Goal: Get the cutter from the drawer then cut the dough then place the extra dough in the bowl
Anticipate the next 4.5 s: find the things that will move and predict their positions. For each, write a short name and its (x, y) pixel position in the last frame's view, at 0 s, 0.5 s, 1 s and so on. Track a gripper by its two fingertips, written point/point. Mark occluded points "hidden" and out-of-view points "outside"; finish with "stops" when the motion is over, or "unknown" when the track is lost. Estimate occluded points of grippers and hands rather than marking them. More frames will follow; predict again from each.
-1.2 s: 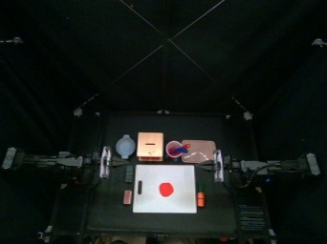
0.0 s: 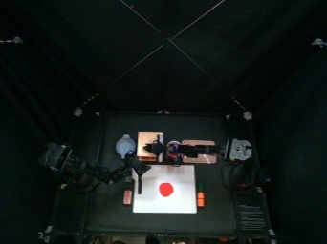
wooden drawer with red front: (151, 152) (151, 152) (151, 152) (151, 152) (151, 152) (151, 152) (151, 152) (149, 158) (148, 165) (148, 166)
left gripper: (151, 167)/(151, 167) (152, 166)/(152, 166) (153, 166)/(152, 165) (153, 165)/(150, 162) (153, 164)/(148, 159) (153, 163)/(149, 159) (152, 161)/(150, 160) (151, 167)/(148, 166) (150, 175)/(148, 174) (150, 176)/(148, 175)

